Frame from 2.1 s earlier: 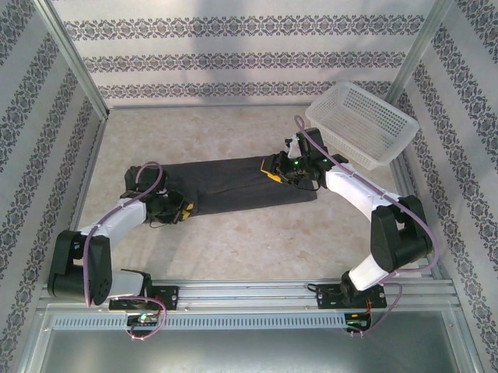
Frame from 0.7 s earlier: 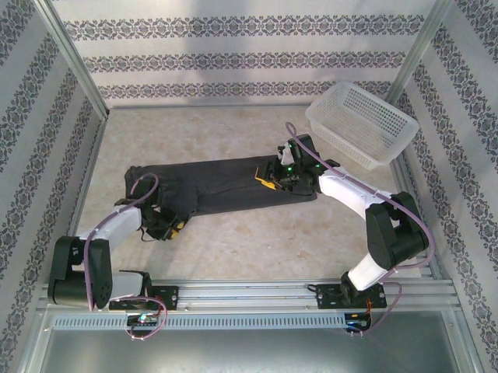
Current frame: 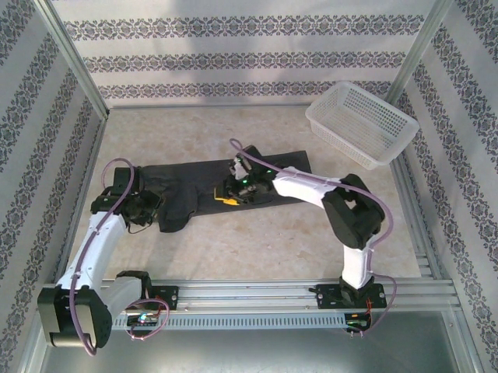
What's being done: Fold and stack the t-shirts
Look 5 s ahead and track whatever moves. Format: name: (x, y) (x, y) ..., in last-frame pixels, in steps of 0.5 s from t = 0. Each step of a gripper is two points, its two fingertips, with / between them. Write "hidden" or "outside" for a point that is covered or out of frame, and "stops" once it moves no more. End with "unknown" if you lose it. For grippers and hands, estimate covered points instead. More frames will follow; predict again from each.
robot's left gripper: (156, 212)/(161, 203) (146, 226)/(151, 216) (145, 224)/(149, 216) (141, 211)/(146, 201) (143, 201)/(147, 193) (149, 202)/(153, 196) (152, 207)/(156, 201) (150, 197)/(150, 197) (144, 182)/(144, 182) (140, 185)/(144, 182) (146, 183)/(151, 177)
robot's right gripper: (216, 198)/(224, 201) (190, 209)/(199, 212) (197, 210)/(197, 210) (205, 203)/(208, 205) (213, 193)/(219, 198) (219, 190)/(225, 194) (219, 190)/(225, 194) (226, 190)/(232, 194) (244, 179)/(250, 184) (257, 184)/(262, 188) (283, 169)/(287, 171)

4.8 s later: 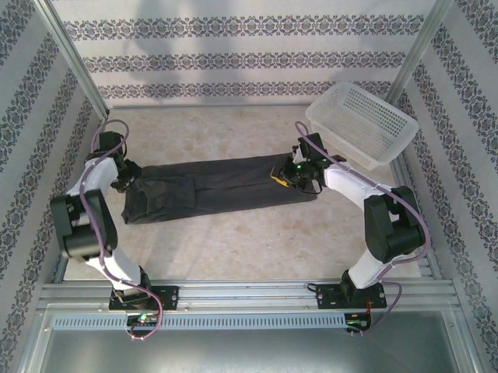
dark grey t-shirt: (219, 187) (219, 187) (227, 181) (236, 180) (246, 179) (248, 179) (248, 179) (248, 179) (251, 189) (251, 168) (251, 159)
robot's left gripper: (127, 184)/(136, 177) (175, 217)/(179, 211) (172, 183)/(175, 177) (210, 141)/(213, 135) (213, 144)/(221, 136) (208, 227)/(219, 219) (221, 248)/(231, 241) (235, 244)/(235, 244) (232, 256)/(232, 256) (233, 209)/(233, 209) (230, 169)/(230, 169)
robot's right gripper: (273, 176)/(277, 179) (287, 165)/(291, 167) (293, 192)/(298, 193) (267, 234)/(273, 235) (255, 223)/(263, 227) (279, 238)/(292, 243) (271, 239)/(281, 243) (276, 242)/(276, 242) (281, 256)/(282, 256) (280, 214)/(280, 214) (275, 174)/(275, 174)

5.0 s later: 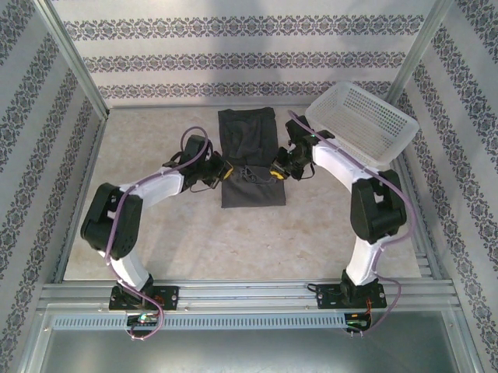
dark grey t-shirt: (251, 159) (251, 156) (250, 156) (250, 152) (249, 148) (248, 148) (250, 177) (250, 180) (249, 175) stops
robot's left gripper: (230, 170)/(230, 169) (226, 163)/(232, 154) (221, 203)/(228, 194) (226, 203)/(231, 196) (232, 177)/(233, 176) (226, 179)/(226, 179) (225, 230)/(225, 230) (222, 198)/(223, 198) (222, 155)/(222, 155) (217, 157)/(223, 145) (252, 209)/(260, 190)
robot's right gripper: (275, 174)/(275, 174) (272, 157)/(281, 164) (285, 183)/(296, 191) (277, 195)/(286, 203) (273, 164)/(273, 164) (276, 166)/(277, 166) (281, 221)/(282, 221) (284, 200)/(284, 200) (279, 161)/(279, 161) (276, 139)/(285, 149) (291, 166)/(301, 178)

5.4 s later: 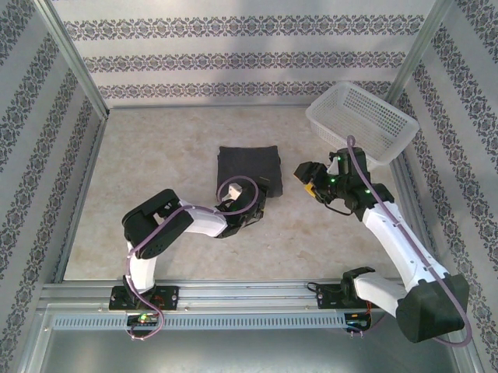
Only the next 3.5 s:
dark grey t-shirt: (249, 173) (242, 165) (172, 144) (145, 129) stops
robot's left gripper: (262, 201)/(265, 183) (259, 183)/(260, 181) (182, 160)/(182, 158) (155, 145)/(156, 143) (153, 156)/(158, 134) (122, 153)/(141, 131) (130, 202)/(156, 193) (141, 184)/(167, 181)
robot's right gripper: (295, 174)/(305, 186) (297, 179)/(306, 190) (294, 174)/(302, 184) (282, 163)/(291, 173) (275, 140)/(288, 156) (313, 139)/(337, 152) (326, 178)/(354, 181) (326, 175)/(353, 177)

